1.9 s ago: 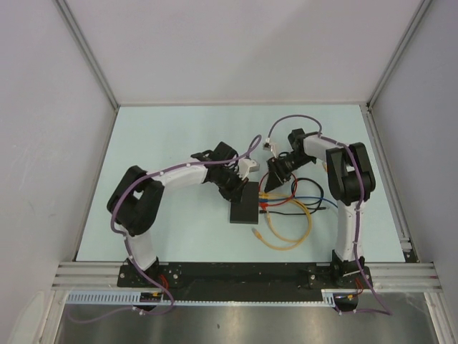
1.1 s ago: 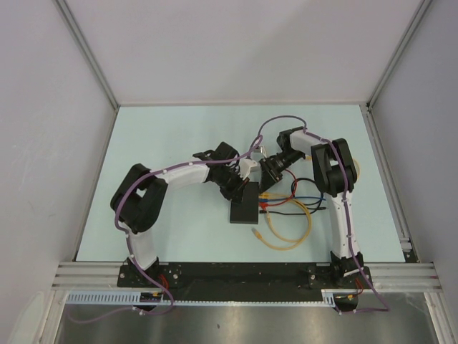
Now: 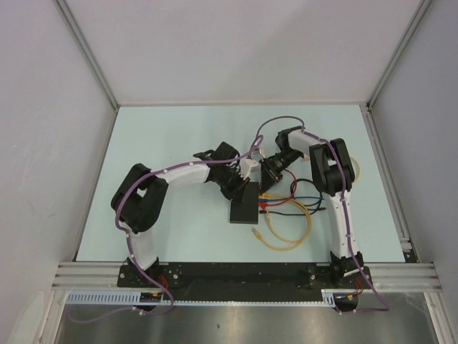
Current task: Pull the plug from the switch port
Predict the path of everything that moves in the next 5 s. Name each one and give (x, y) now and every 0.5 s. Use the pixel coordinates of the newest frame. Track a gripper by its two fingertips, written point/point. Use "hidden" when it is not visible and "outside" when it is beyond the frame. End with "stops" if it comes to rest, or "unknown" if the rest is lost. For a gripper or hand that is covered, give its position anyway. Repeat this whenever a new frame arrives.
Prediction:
robot's right gripper: (261, 194)/(261, 194) (261, 194)/(262, 193) (266, 191)/(266, 191) (269, 180)/(272, 177) (299, 194)/(312, 187) (306, 202)/(318, 203) (309, 206)/(315, 208) (307, 213)/(309, 215) (310, 212)/(312, 213) (308, 213)/(309, 214) (312, 211)/(314, 213)

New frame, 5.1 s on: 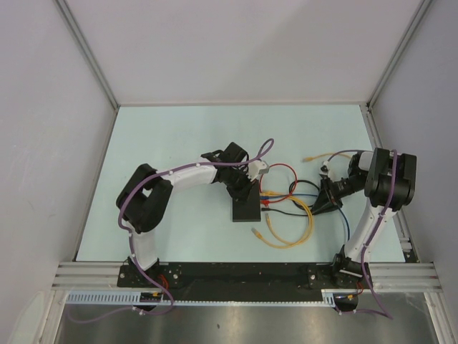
yellow ethernet cable: (290, 217) (290, 217) (292, 216) (316, 211) (340, 193) (349, 151) (349, 165) stops
robot's left gripper: (247, 201)/(247, 201) (247, 201)/(247, 201) (247, 201)/(247, 202) (248, 201)/(248, 201) (248, 201)/(249, 201) (248, 201)/(249, 202) (246, 199)/(247, 200) (236, 187)/(237, 188) (239, 195)/(239, 195) (238, 197)/(238, 197) (237, 199)/(237, 199)
robot's right gripper: (311, 211)/(313, 213) (309, 211)/(310, 213) (311, 211)/(311, 211) (336, 198)/(336, 198) (361, 179)/(361, 179) (356, 158)/(360, 159) (339, 125)/(362, 115) (272, 168)/(279, 163) (265, 186)/(269, 186) (262, 189)/(265, 189) (262, 193)/(264, 194)

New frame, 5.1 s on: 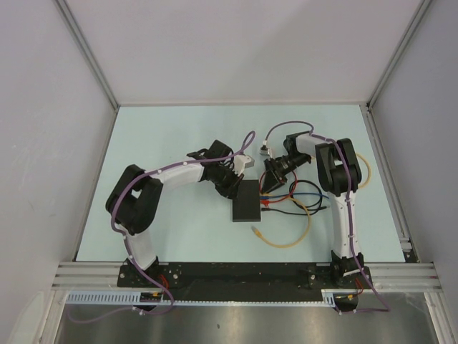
yellow ethernet cable: (285, 221) (285, 221) (285, 221) (285, 222) (285, 224) (286, 225) (286, 224) (286, 222) (286, 222) (299, 226) (326, 230)
red ethernet cable: (278, 185) (277, 185) (277, 185) (277, 185) (277, 185) (278, 184) (283, 183) (289, 186) (289, 186) (290, 190) (293, 200)
robot's left gripper: (237, 199)/(237, 199) (237, 199)/(237, 199) (239, 197)/(239, 197) (243, 196)/(243, 196) (245, 195)/(245, 195) stops
robot's right gripper: (262, 193)/(264, 194) (260, 194)/(262, 194) (261, 195)/(262, 195) (262, 194)/(262, 194) (265, 194)/(266, 194) (271, 193)/(271, 193) (274, 180)/(277, 178) (304, 196)/(313, 191) (305, 216)/(314, 213) (316, 217)/(316, 217) (350, 214)/(350, 214)

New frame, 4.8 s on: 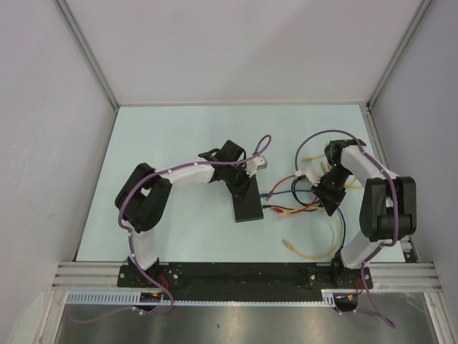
yellow ethernet cable: (314, 231) (338, 228) (346, 198) (342, 169) (338, 143) (336, 151) stops
red ethernet cable: (292, 195) (294, 204) (294, 202) (295, 201) stops
blue ethernet cable: (312, 209) (312, 209) (313, 197) (315, 190) (316, 185) stops
robot's left gripper: (247, 195)/(247, 195) (248, 195)/(248, 195) (248, 195)/(249, 195) (249, 195)/(249, 195) (249, 195)/(249, 195) (249, 195)/(249, 196) (248, 195)/(249, 196) (246, 168)/(248, 171) (244, 190)/(246, 193) (245, 194)/(247, 197) (245, 194)/(247, 197)
robot's right gripper: (330, 214)/(330, 214) (363, 211)/(363, 211) (367, 180)/(367, 180) (385, 125)/(385, 125) (361, 140)/(361, 140) (352, 151)/(359, 152) (352, 112)/(378, 109) (294, 143)/(309, 137) (300, 189)/(313, 185) (306, 188)/(320, 184) (308, 188)/(315, 186)

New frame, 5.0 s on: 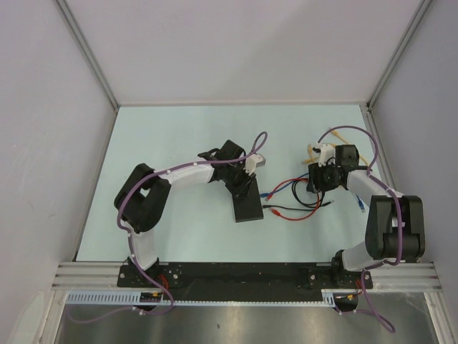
red ethernet cable: (295, 199) (300, 185) (304, 170) (310, 174) (316, 180) (322, 185) (325, 170) (328, 152) (324, 149) (321, 154) (321, 154)
blue ethernet cable: (316, 186) (317, 190) (318, 194) stops
robot's left gripper: (245, 194)/(247, 197) (245, 194)/(247, 196) (246, 194)/(248, 197) (246, 194)/(248, 197) (247, 195)/(249, 197) (248, 195)/(250, 197) (249, 194)/(251, 197) (248, 194)/(251, 197) (246, 194)/(248, 197) (225, 180)/(230, 186) (227, 195)/(232, 200)
robot's right gripper: (307, 189)/(317, 186) (311, 184)/(311, 184) (323, 154)/(323, 154) (342, 131)/(342, 131) (340, 141)/(340, 141) (334, 161)/(334, 161) (324, 172)/(324, 172) (344, 142)/(344, 142) (348, 130)/(363, 132) (285, 149)/(304, 135) (271, 184)/(283, 178)

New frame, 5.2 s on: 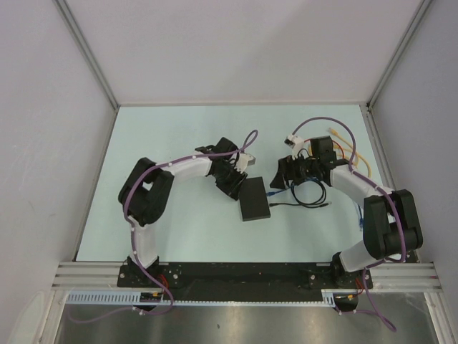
black network switch: (254, 199) (258, 197) (258, 197) (257, 197) (256, 197) (252, 198) (247, 200) stops
blue ethernet cable: (321, 195) (324, 195) (324, 195) (324, 197) (323, 203) (320, 207) (316, 211) (313, 214) stops
coiled black cable: (305, 195) (308, 195) (308, 195) (308, 195) (307, 197) (304, 201) (300, 207) (298, 211) stops
robot's left gripper: (233, 195)/(238, 199) (234, 186)/(238, 191) (232, 199)/(235, 204) (236, 203)/(239, 207) (235, 200)/(238, 204) (233, 195)/(236, 200) (239, 203)/(239, 203) stops
robot's right gripper: (271, 185)/(283, 178) (278, 180)/(289, 174) (277, 187)/(281, 180) (285, 195)/(285, 187) (283, 195)/(283, 194) (270, 205)/(271, 200) (267, 189)/(271, 185) (263, 195)/(266, 193) (260, 200)/(262, 199) stops

